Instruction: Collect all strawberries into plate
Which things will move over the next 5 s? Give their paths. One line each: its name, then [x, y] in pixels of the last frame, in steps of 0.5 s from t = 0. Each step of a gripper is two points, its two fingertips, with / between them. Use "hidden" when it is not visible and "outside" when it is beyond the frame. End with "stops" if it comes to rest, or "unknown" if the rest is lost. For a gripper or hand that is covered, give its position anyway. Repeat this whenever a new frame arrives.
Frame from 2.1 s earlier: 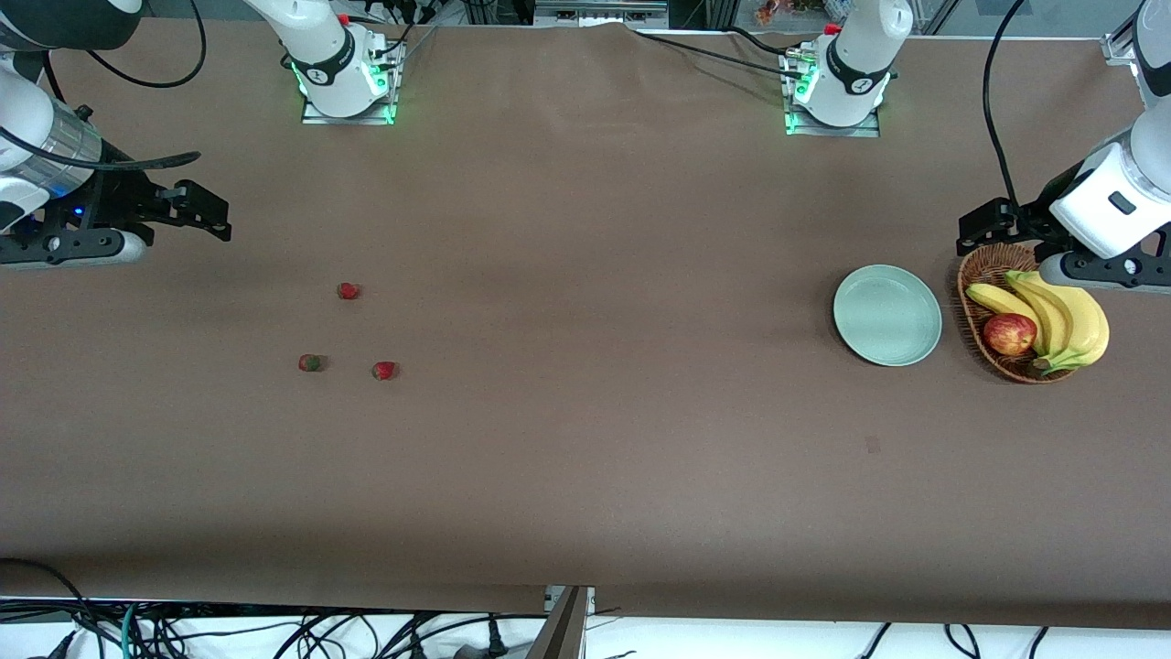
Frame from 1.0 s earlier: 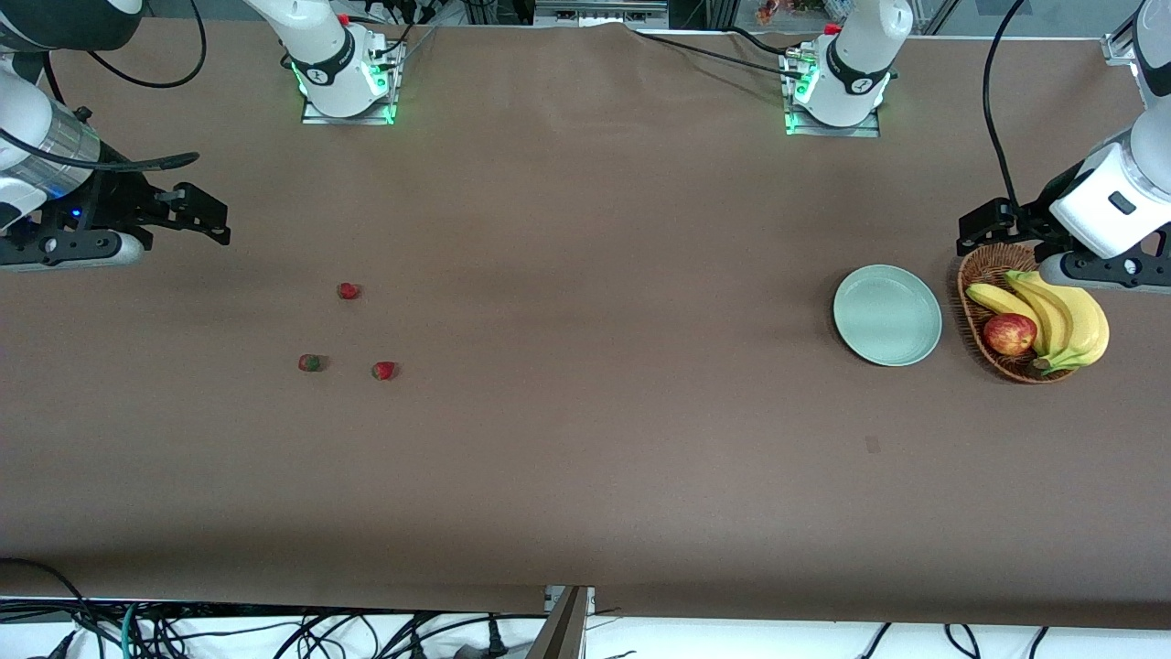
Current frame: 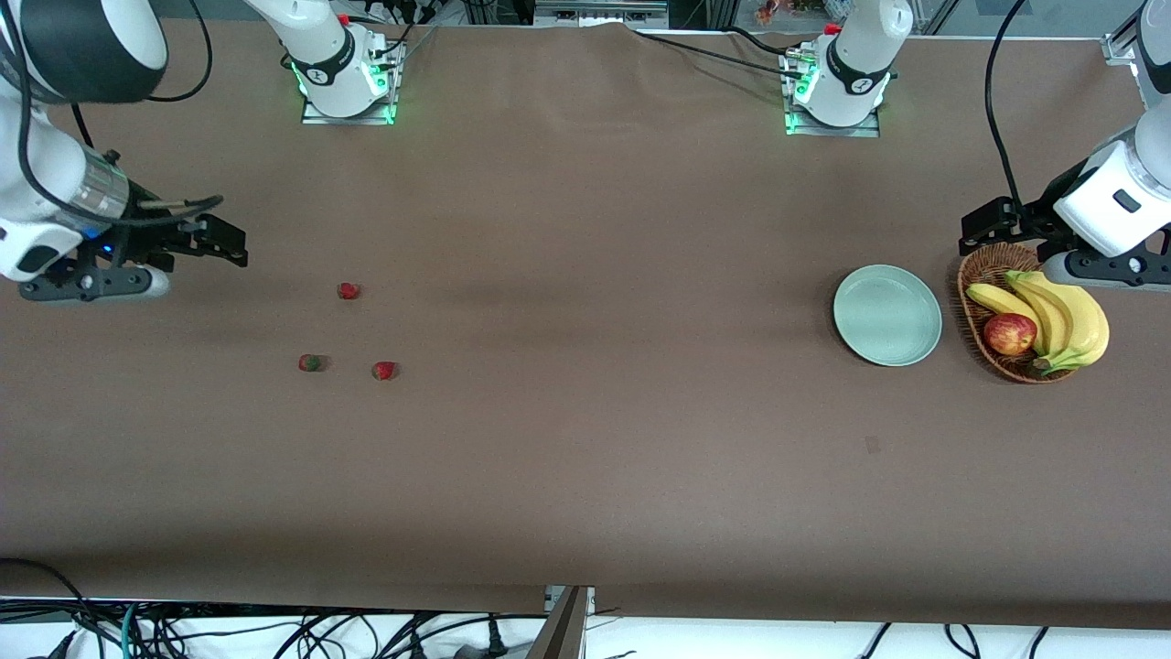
robot's left gripper: [963, 248]/[1034, 254] [969, 245]/[1041, 250] [965, 240]/[1037, 246] [964, 241]/[1036, 247] [963, 241]/[1034, 247] [962, 241]/[1034, 247] [958, 241]/[1029, 247] [951, 245]/[1021, 252] [935, 262]/[1003, 268] [924, 271]/[989, 277] [900, 263]/[961, 269]
robot's right gripper: [176, 266]/[243, 262] [227, 314]/[286, 310] [270, 362]/[320, 357] [284, 378]/[329, 372] [294, 373]/[323, 369] [296, 365]/[315, 362] [325, 334]/[346, 334] [456, 289]/[477, 293] [603, 288]/[622, 295] [673, 284]/[690, 291] [678, 286]/[696, 293]

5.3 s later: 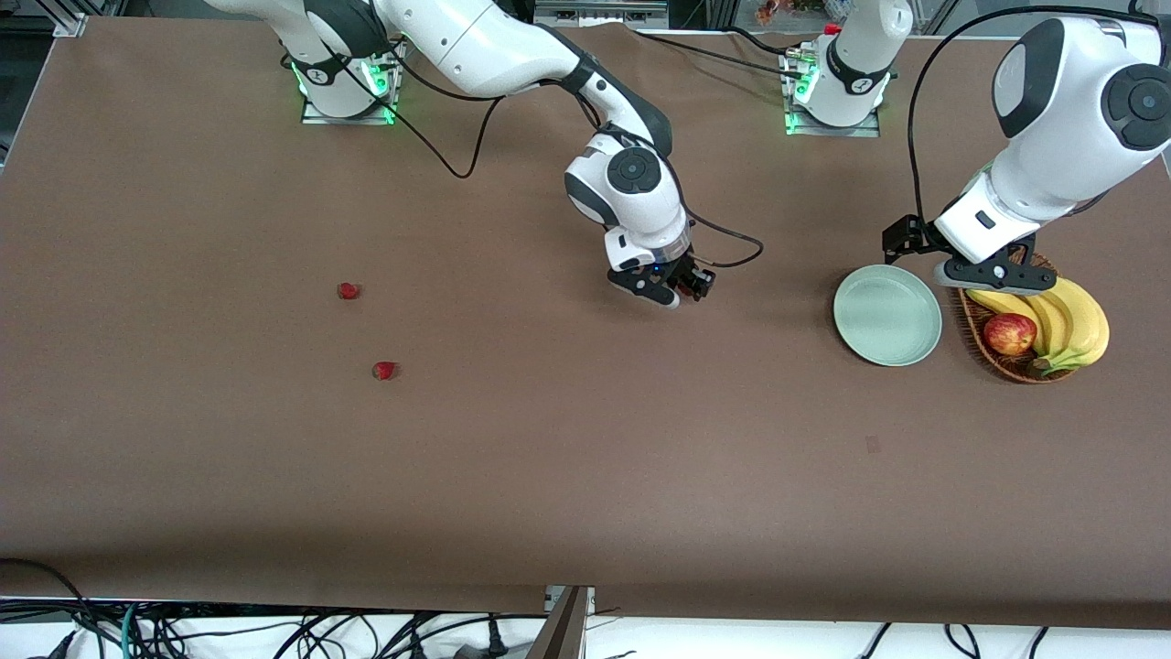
red strawberry with green top: hidden [714, 314] [716, 308] [717, 306] hidden hidden hidden hidden [858, 329] [909, 322] [929, 314]
red strawberry: [384, 370] [384, 370] [384, 370] [384, 370] [384, 370] [384, 370] [384, 370] [387, 371] [392, 363] [467, 324] [561, 304]
robot's left gripper: [888, 258]/[949, 266] [877, 262]/[937, 267] [777, 272]/[832, 271] [725, 285]/[775, 277] [699, 296]/[745, 288] [696, 299]/[740, 292] [708, 303]/[727, 299] [718, 322]/[733, 318] [803, 329]/[821, 326] [899, 314]/[917, 315] [918, 306]/[934, 307]
robot's right gripper: [674, 287]/[697, 297] [625, 291]/[660, 306] [500, 304]/[542, 309] [396, 338]/[436, 335] [354, 355]/[393, 351] [358, 358]/[394, 355] [367, 364]/[398, 361] [375, 369]/[395, 367] [377, 367]/[395, 366] [454, 319]/[473, 322] [555, 295]/[573, 300]

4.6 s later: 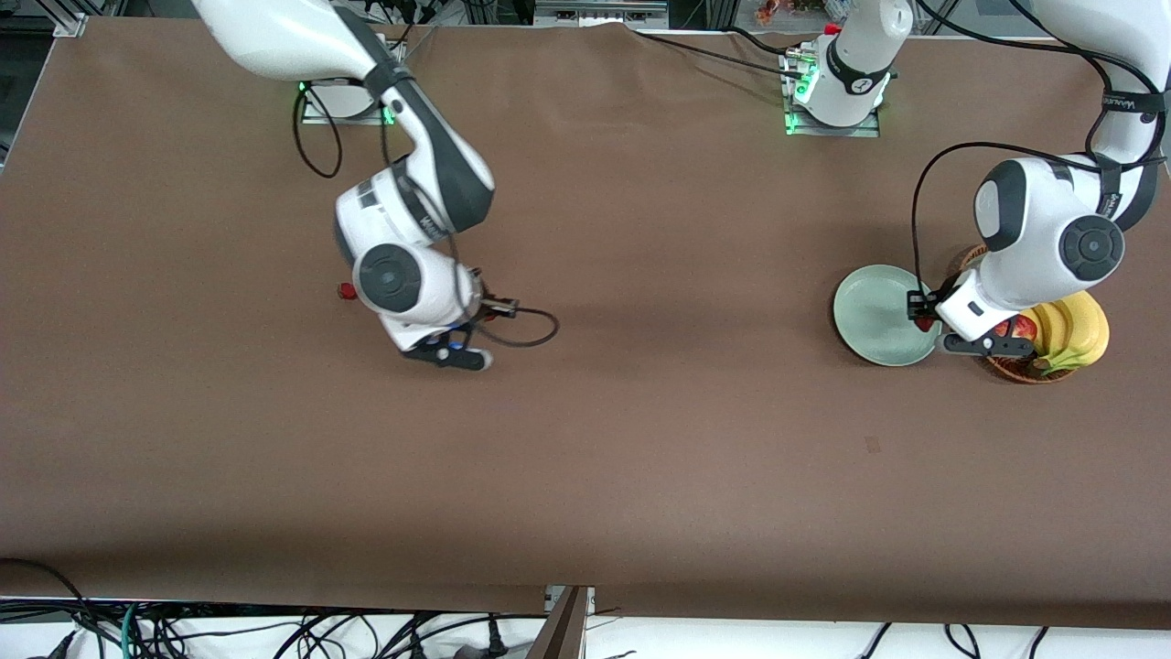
red strawberry: [489, 313] [576, 302] [597, 302] [618, 302] [640, 302] [673, 304] [707, 306] [725, 302] [725, 302] hidden hidden
robot's left gripper: [911, 314]/[928, 315] [917, 306]/[933, 307] [913, 310]/[957, 315] [891, 300]/[945, 306] [877, 297]/[932, 302] [877, 296]/[932, 301] [876, 296]/[930, 301] [820, 298]/[873, 300] [725, 293]/[774, 290] [703, 299]/[747, 292] [708, 299]/[736, 295]
robot's right gripper: [479, 307]/[497, 310] [572, 297]/[589, 302] [617, 276]/[633, 282] [613, 285]/[628, 293] [637, 298]/[652, 305] [687, 282]/[701, 287] [679, 284]/[713, 297] [535, 324]/[578, 337] [380, 358]/[425, 361] [329, 319]/[371, 320] [317, 292]/[356, 294]

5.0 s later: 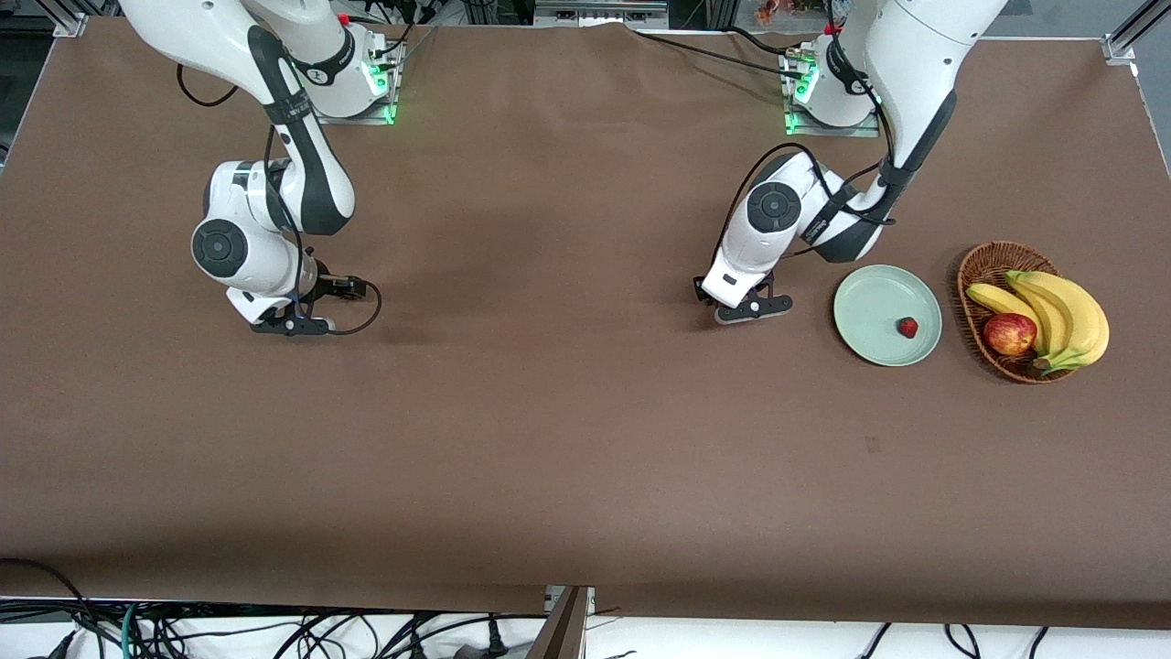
robot's left gripper: [708, 299]/[736, 295] [720, 313]/[735, 310] [823, 327]/[840, 325] [878, 318]/[894, 319] [864, 313]/[882, 314] [866, 317]/[910, 321] [876, 315]/[928, 317] [860, 314]/[912, 314] [837, 310]/[889, 310] [727, 278]/[778, 273] [678, 261]/[726, 252]
robot's right gripper: [317, 292]/[356, 294] [322, 293]/[355, 295] [332, 295]/[351, 296] [343, 302]/[359, 303] [407, 322]/[423, 324] [537, 326]/[551, 333] [661, 303]/[674, 311] [693, 276]/[721, 295] [611, 300]/[647, 323] [485, 314]/[534, 333] [407, 320]/[461, 338]

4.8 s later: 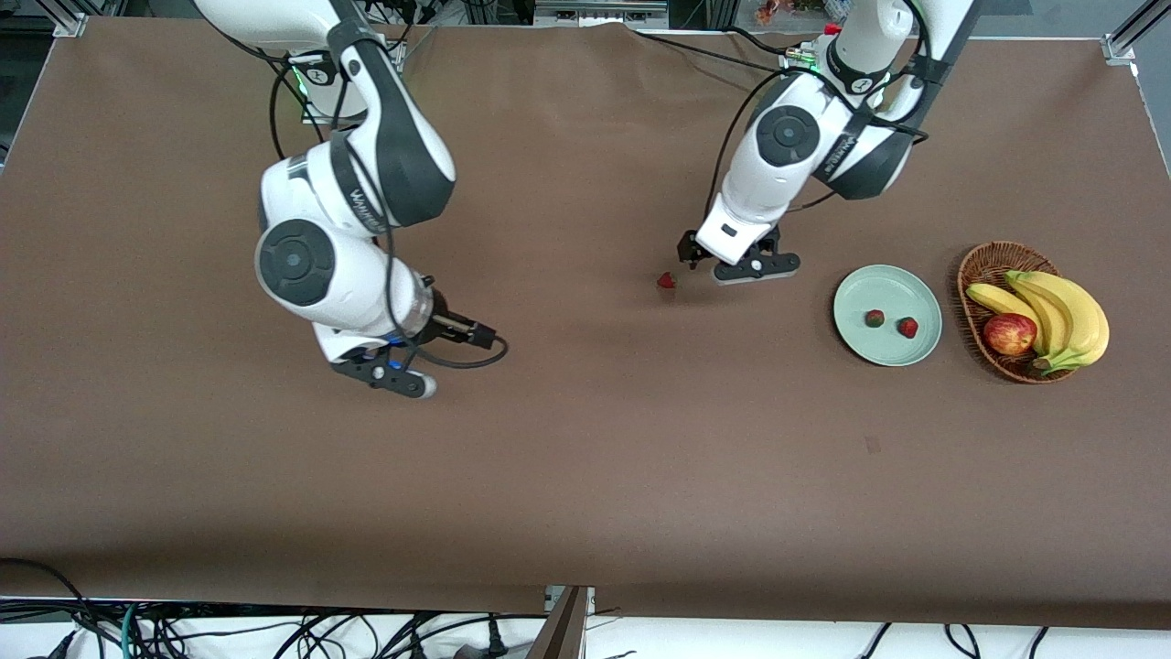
red strawberry: [666, 278] hidden hidden hidden hidden hidden [800, 318] hidden [851, 331] stops
robot's left gripper: [691, 264]/[741, 257] [661, 268]/[707, 258] [646, 280]/[689, 268] [653, 281]/[678, 274] [661, 289]/[676, 284] [708, 314]/[725, 308] [837, 315]/[856, 313] [859, 312]/[876, 312] [848, 313]/[878, 313] [881, 311]/[937, 313] [928, 282]/[993, 283]
robot's right gripper: [427, 322]/[481, 340] [395, 310]/[450, 328] [324, 287]/[383, 299] [267, 257]/[328, 267] [184, 218]/[246, 220] [151, 185]/[217, 184] [148, 194]/[215, 192] [137, 198]/[206, 196] [120, 202]/[192, 202] stops

